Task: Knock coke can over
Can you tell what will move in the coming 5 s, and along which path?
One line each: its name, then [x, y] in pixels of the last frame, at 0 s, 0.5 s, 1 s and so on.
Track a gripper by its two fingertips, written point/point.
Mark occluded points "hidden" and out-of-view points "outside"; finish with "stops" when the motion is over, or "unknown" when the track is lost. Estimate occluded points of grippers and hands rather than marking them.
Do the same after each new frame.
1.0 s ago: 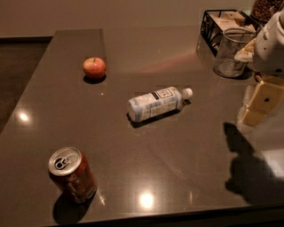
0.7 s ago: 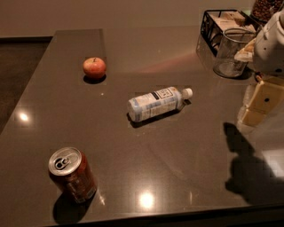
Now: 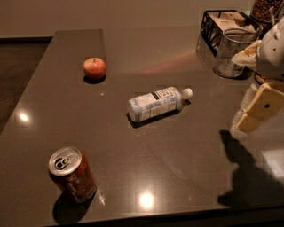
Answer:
red coke can: [73, 175] [73, 175] [73, 175] [73, 175] [73, 175] [73, 175] [73, 175] [73, 172] [82, 160] [96, 146] [106, 137]
robot gripper: [234, 134]/[232, 60] [200, 153]/[208, 72] [160, 176]/[173, 89] [125, 197]/[139, 106] [98, 212]/[110, 117] [76, 218]/[88, 126] [63, 213]/[73, 137] [60, 196]/[72, 143] [67, 176]/[79, 133] [81, 161]/[89, 126] [94, 152]/[98, 121]

